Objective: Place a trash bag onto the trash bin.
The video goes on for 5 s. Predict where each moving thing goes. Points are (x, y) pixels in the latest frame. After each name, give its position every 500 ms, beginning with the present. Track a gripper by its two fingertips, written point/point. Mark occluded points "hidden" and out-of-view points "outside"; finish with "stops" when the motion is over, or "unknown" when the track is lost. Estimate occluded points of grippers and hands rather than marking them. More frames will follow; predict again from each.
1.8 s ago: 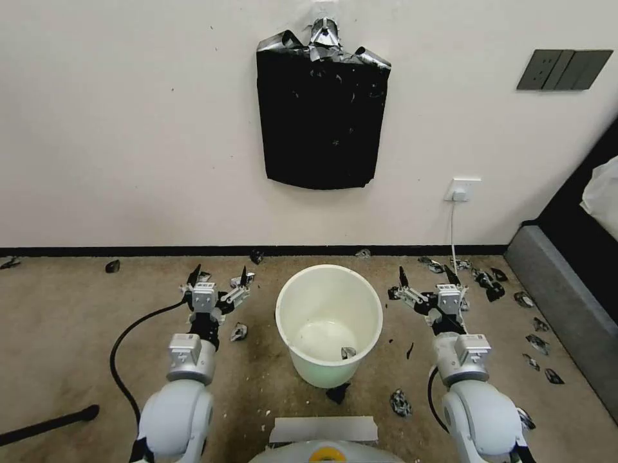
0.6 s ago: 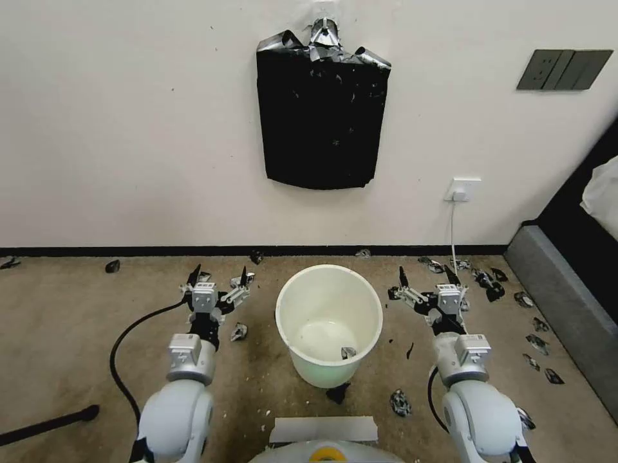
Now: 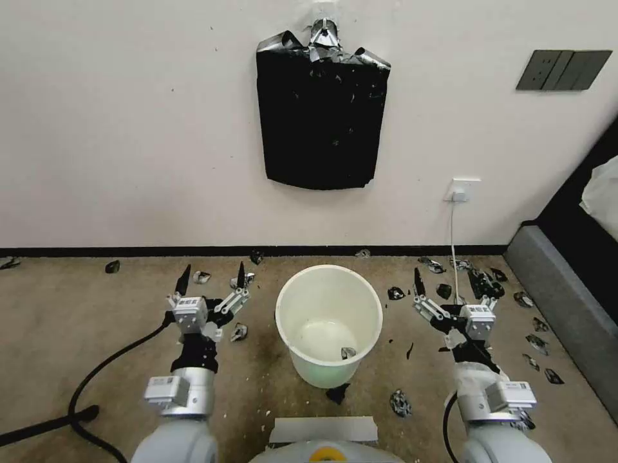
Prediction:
robot's left gripper: (193, 269)/(244, 266) (195, 276)/(245, 276) (198, 289)/(249, 289) (182, 284)/(234, 279) (183, 281)/(235, 275) (186, 283)/(236, 276) (183, 283)/(235, 276) (184, 284)/(235, 276) (187, 285)/(238, 277) (197, 283)/(248, 276) (203, 280)/(254, 274)
robot's right gripper: (468, 272)/(417, 271) (406, 218)/(374, 212) (362, 128)/(349, 101) (332, 75)/(325, 36) (323, 63)/(312, 25) (322, 46)/(316, 25) (321, 36)/(320, 36) (315, 56)/(315, 56) (307, 143)/(307, 143) (307, 188)/(307, 188) (305, 219)/(305, 219)

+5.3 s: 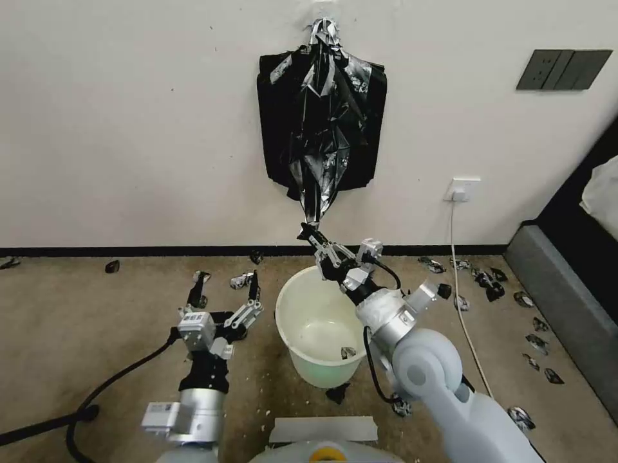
robot's left gripper: (206, 278)/(257, 274) (207, 274)/(258, 270) (221, 257)/(272, 259) (206, 178)/(257, 184) (258, 156)/(301, 167) (292, 149)/(320, 156) (298, 152)/(302, 153) (296, 135)/(296, 135) stops
robot's right gripper: (305, 226)/(304, 226) (300, 235)/(300, 235) (308, 218)/(308, 218) (298, 205)/(298, 205) (313, 201)/(313, 201) (322, 199)/(321, 199) (323, 197)/(322, 197) (343, 208)/(335, 208) (391, 174)/(354, 185) (368, 149)/(325, 177) (376, 131)/(336, 163)

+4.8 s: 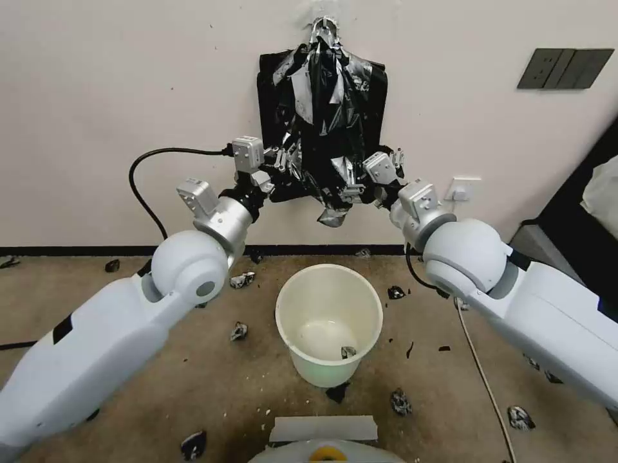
black trash bag: (318, 123) (318, 123) (318, 124) (320, 125) (317, 133) (308, 166) (314, 201) (348, 236) (348, 276) (341, 294) (337, 308)
robot's left gripper: (300, 135)/(300, 135) (288, 134)/(288, 135) (289, 137)/(289, 137) (289, 141)/(290, 141) (283, 149)/(283, 149) (270, 160)/(270, 160) (265, 175)/(265, 175) (301, 215)/(301, 215) (307, 251)/(308, 251) (293, 288)/(293, 288) (286, 316)/(287, 316)
robot's right gripper: (375, 145)/(334, 174) (372, 112)/(334, 147) (372, 111)/(341, 139) (356, 119)/(348, 127) (357, 134)/(356, 134) (349, 164)/(349, 164) (363, 195)/(363, 195) (410, 236)/(410, 237) (402, 284)/(402, 284) (389, 318)/(388, 318) (381, 331)/(381, 331)

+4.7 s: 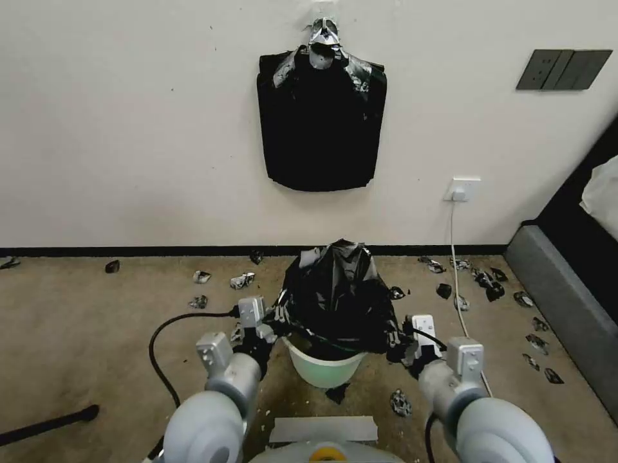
black trash bag: (338, 298) (337, 314) (335, 330) (332, 332) (329, 333) stops
robot's left gripper: (290, 298)/(290, 298) (283, 325)/(283, 325) (281, 346)/(281, 346) (275, 338)/(275, 338) (269, 333)/(269, 333) (255, 340)/(275, 337) (240, 347)/(279, 346) (229, 343)/(271, 348) (202, 329)/(249, 339) (180, 313)/(229, 315) (180, 311)/(231, 317)
robot's right gripper: (382, 323)/(381, 323) (386, 334)/(386, 334) (391, 350)/(391, 350) (382, 346)/(382, 346) (380, 347)/(380, 347) (391, 357)/(371, 352) (407, 365)/(367, 357) (417, 372)/(373, 367) (446, 319)/(400, 322) (405, 252)/(375, 262) (361, 258)/(339, 278)

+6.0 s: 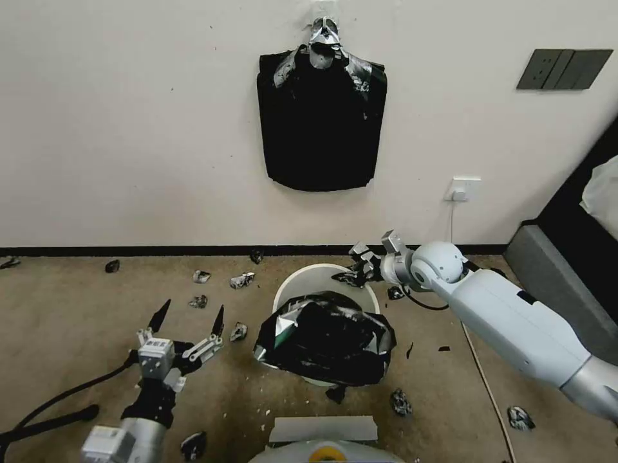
black trash bag: (325, 339) (315, 333) (312, 323) (318, 307) (310, 315) stops
pale green trash bin: (326, 323) (325, 316) (328, 309) (340, 303) (335, 313) (331, 319) stops
robot's left gripper: (171, 305)/(223, 310) (165, 303)/(217, 306) (169, 298)/(220, 300) (164, 296)/(215, 297) (165, 295)/(215, 296) (169, 298)/(219, 298) (175, 300)/(224, 300) (177, 303)/(227, 303) (176, 299)/(226, 300) (182, 294)/(232, 295) (224, 296)/(270, 302)
robot's right gripper: (337, 274)/(334, 277) (343, 272)/(341, 273) (364, 267)/(362, 268) (393, 281)/(390, 280) (380, 304)/(377, 303) (382, 308)/(371, 304) (394, 271)/(358, 274) (350, 269)/(309, 284) (329, 274)/(295, 291) (328, 281)/(316, 288) (337, 276)/(337, 276)

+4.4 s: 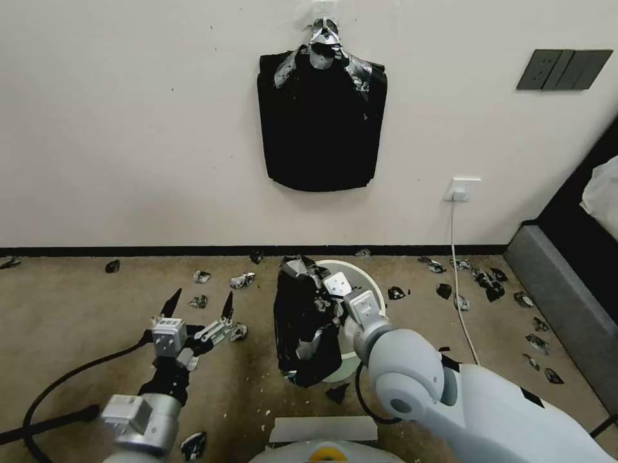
black trash bag: (306, 321) (309, 320) (309, 319) (307, 319) (308, 319) (306, 319) (306, 310) (320, 276) (335, 254) (317, 255) (299, 262)
pale green trash bin: (331, 319) (331, 319) (331, 319) (331, 319) (331, 319) (328, 319) (326, 312) (335, 290) (337, 276) (313, 266) (292, 270)
robot's left gripper: (181, 294)/(231, 295) (214, 292)/(261, 298) (243, 303)/(284, 303) (260, 299)/(299, 296) (271, 302)/(299, 300) (280, 304)/(287, 304) (283, 298)/(285, 298) (285, 271)/(287, 271) (293, 245)/(296, 246) (264, 225)/(266, 225) (240, 226)/(243, 225)
robot's right gripper: (327, 281)/(312, 290) (337, 277)/(337, 277) (324, 272)/(324, 273) (324, 275)/(324, 275) (328, 277)/(328, 277) (332, 276)/(332, 276) (334, 267)/(334, 267) (355, 226)/(355, 226) (395, 222)/(395, 222) (386, 245)/(386, 245) (365, 261)/(365, 261)

